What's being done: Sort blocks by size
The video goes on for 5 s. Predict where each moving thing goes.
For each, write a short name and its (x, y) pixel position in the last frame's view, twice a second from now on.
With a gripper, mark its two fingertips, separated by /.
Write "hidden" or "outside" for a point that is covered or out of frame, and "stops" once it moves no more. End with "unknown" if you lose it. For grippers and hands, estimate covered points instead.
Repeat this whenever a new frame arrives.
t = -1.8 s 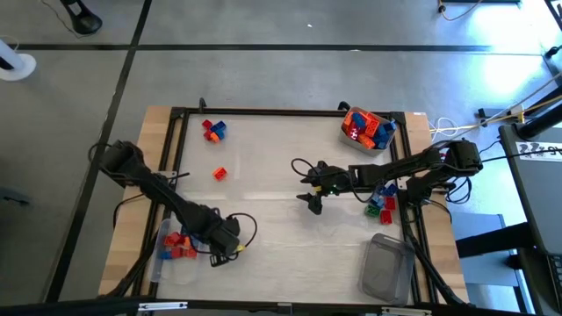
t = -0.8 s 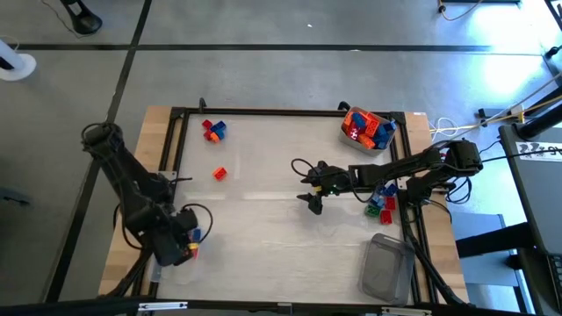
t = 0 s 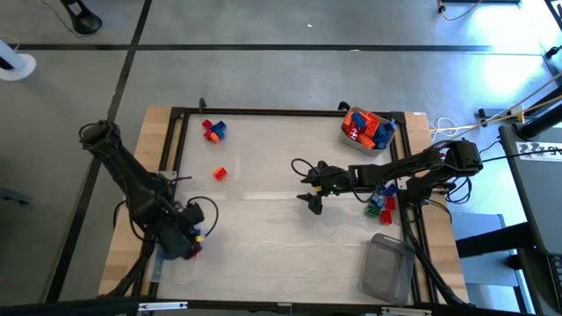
robot's left gripper: (195, 230)/(200, 240) (219, 194)/(225, 203) (218, 156)/(227, 163) (222, 129)/(230, 134) (219, 132)/(227, 138) (218, 131)/(226, 137) (223, 136)/(230, 142) (231, 148)/(238, 155) (230, 142)/(236, 150) (229, 146)/(233, 155) (230, 149)/(234, 158)

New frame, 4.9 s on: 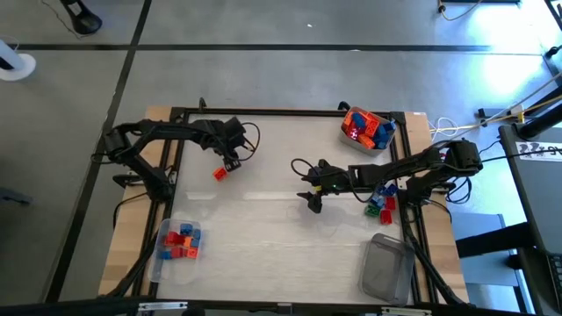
robot's left gripper: (231, 149)/(234, 157) (232, 151)/(235, 157) (232, 154)/(235, 160) (233, 166)/(236, 173) (213, 205)/(215, 211) (183, 235)/(186, 241) (179, 232)/(184, 239) (182, 233)/(188, 243) (213, 197)/(219, 208) (217, 151)/(227, 159) (209, 134)/(220, 141)

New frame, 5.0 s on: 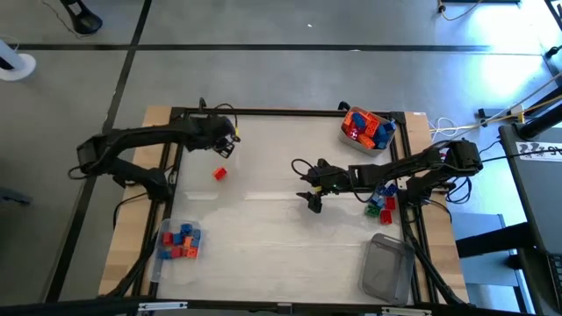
robot's left gripper: (209, 134)/(220, 141) (212, 135)/(223, 142) (214, 135)/(224, 142) (220, 141)/(229, 148) (230, 158)/(237, 167) (229, 158)/(240, 163) (227, 160)/(238, 164) (226, 161)/(237, 166) (230, 163)/(236, 166) (237, 163)/(241, 165) (244, 165)/(248, 168)

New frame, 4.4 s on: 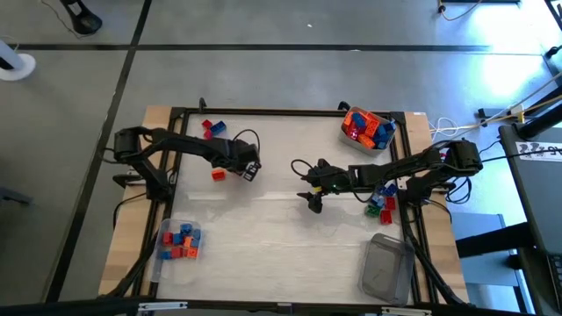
robot's left gripper: (237, 163)/(241, 166) (243, 164)/(246, 166) (244, 188)/(246, 192) (214, 225)/(216, 229) (189, 236)/(191, 240) (188, 230)/(191, 236) (200, 223)/(205, 233) (227, 186)/(233, 196) (231, 145)/(239, 154) (225, 132)/(234, 138) (224, 126)/(233, 131)

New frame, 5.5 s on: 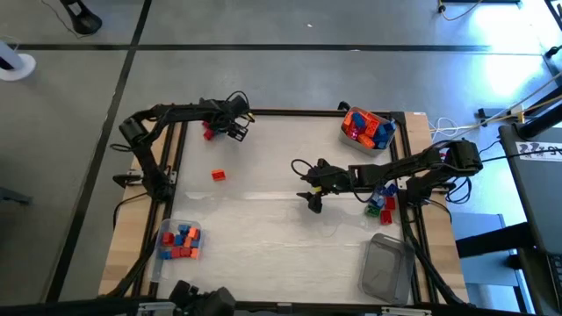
robot's left gripper: (222, 124)/(230, 129) (221, 127)/(229, 132) (227, 132)/(234, 138) (239, 150)/(244, 158) (249, 174)/(253, 183) (256, 182)/(259, 192) (259, 182)/(262, 194) (260, 178)/(263, 193) (259, 172)/(261, 186) (247, 168)/(250, 183) (249, 172)/(250, 187)

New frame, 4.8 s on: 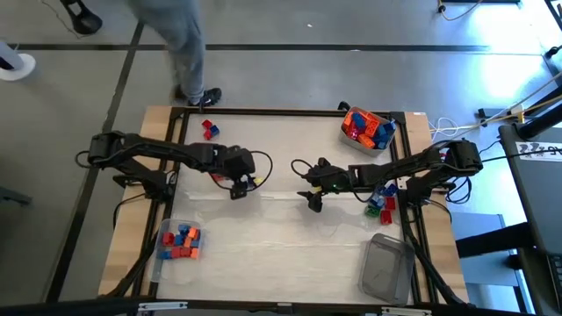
small blue block: (249, 182) hidden hidden hidden hidden hidden hidden hidden (184, 273) stops
robot's left gripper: (247, 169)/(249, 184) (252, 173)/(252, 188) (253, 176)/(253, 189) (255, 179)/(255, 185) (242, 194)/(242, 201) (206, 229)/(208, 236) (183, 241)/(186, 248) (182, 237)/(187, 247) (225, 205)/(227, 217) (261, 175)/(263, 189) (272, 143)/(276, 157)
robot's right gripper: (298, 192)/(302, 178) (298, 192)/(302, 178) (298, 192)/(302, 178) (298, 192)/(302, 178) (298, 192)/(302, 178) (298, 192)/(302, 178) (298, 192)/(302, 178) (298, 192)/(302, 178) (296, 192)/(301, 177) (306, 191)/(310, 176) (350, 183)/(360, 171)

